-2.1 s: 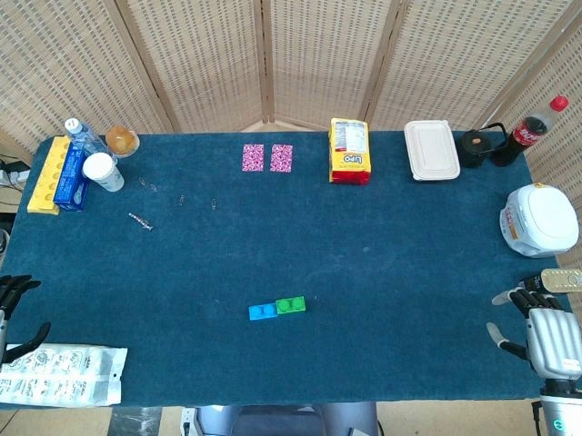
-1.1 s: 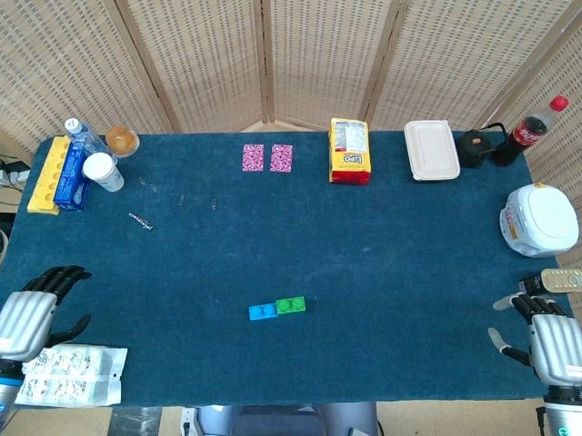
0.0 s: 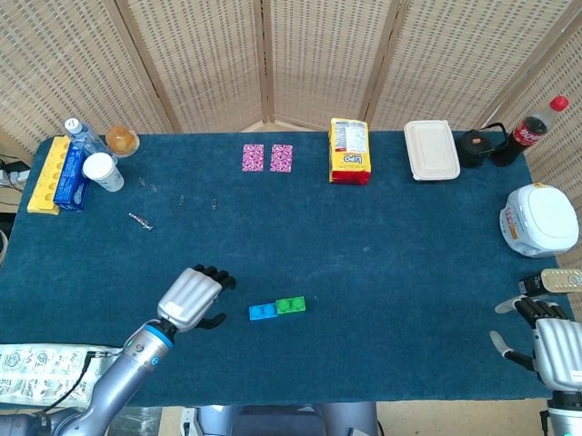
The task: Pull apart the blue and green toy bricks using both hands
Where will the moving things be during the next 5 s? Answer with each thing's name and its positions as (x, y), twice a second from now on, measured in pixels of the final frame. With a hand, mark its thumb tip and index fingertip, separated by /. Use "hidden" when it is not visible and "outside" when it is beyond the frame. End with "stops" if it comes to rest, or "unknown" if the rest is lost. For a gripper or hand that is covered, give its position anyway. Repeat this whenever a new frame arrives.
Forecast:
long blue toy brick: (276, 310) (276, 310) (276, 309) (277, 305) (278, 299) (278, 299) (276, 301) (280, 288) (285, 274) hidden hidden
short green toy brick: (291, 305) (291, 305) (291, 305) (291, 304) (293, 301) (293, 301) (290, 303) (295, 291) (299, 280) (315, 285) (332, 291)
left robot hand: (225, 316)/(234, 285) (246, 325)/(249, 293) (255, 322)/(259, 290) (263, 314)/(268, 283) (269, 309)/(274, 278) (270, 308)/(277, 282) (270, 309)/(279, 284) (272, 295)/(281, 270) (278, 279)/(291, 255) (299, 280)/(312, 259) (316, 286)/(329, 267)
right robot hand: (491, 332)/(496, 310) (501, 334)/(507, 312) (509, 338)/(515, 315) (519, 340)/(526, 318) (525, 342)/(533, 320) (533, 344)/(541, 322) (540, 345)/(549, 324) (523, 340)/(530, 318) (478, 333)/(481, 310) (425, 321)/(425, 296) (399, 315)/(399, 287)

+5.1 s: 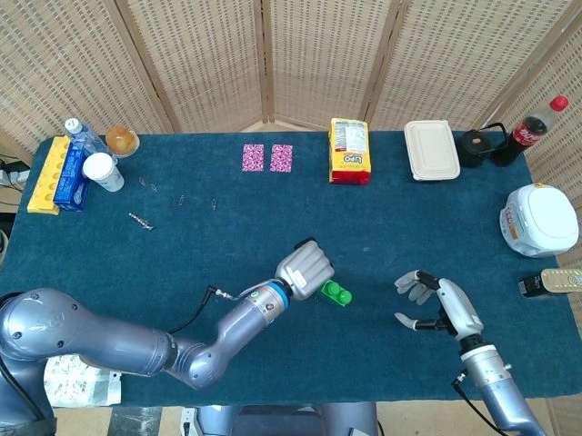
long blue toy brick: hidden hidden hidden hidden hidden hidden (322, 278) (302, 263) (277, 254) (267, 257) (264, 271)
short green toy brick: (335, 292) (345, 290) (353, 287) (360, 285) (362, 286) (364, 283) (366, 280) (374, 283) (371, 293) (366, 299) (366, 299)
left robot hand: (319, 287)/(332, 268) (327, 285)/(339, 269) (336, 284)/(347, 267) (342, 283)/(354, 266) (344, 283)/(355, 267) (338, 284)/(350, 268) (331, 285)/(344, 270) (310, 272)/(323, 252) (282, 265)/(295, 241) (270, 268)/(279, 241) (279, 279)/(281, 241)
right robot hand: (396, 314)/(396, 285) (377, 312)/(376, 283) (367, 306)/(366, 274) (360, 301)/(359, 269) (356, 296)/(359, 274) (358, 292)/(363, 273) (361, 289)/(367, 271) (371, 292)/(376, 274) (373, 297)/(373, 272) (379, 294)/(375, 262) (392, 287)/(388, 255)

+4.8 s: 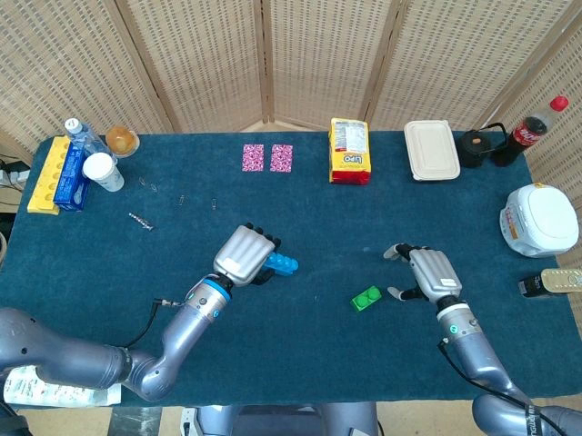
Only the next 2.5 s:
long blue toy brick: (272, 261) (253, 287) (239, 260) stops
left robot hand: (273, 272)/(279, 243) (287, 291)/(284, 237) (242, 280)/(237, 222) (179, 293)/(166, 233) (120, 312)/(94, 251) (89, 323)/(55, 264)
right robot hand: (388, 289)/(385, 256) (397, 285)/(393, 253) (403, 282)/(400, 249) (422, 290)/(420, 255) (448, 305)/(449, 270) (464, 317)/(467, 281)

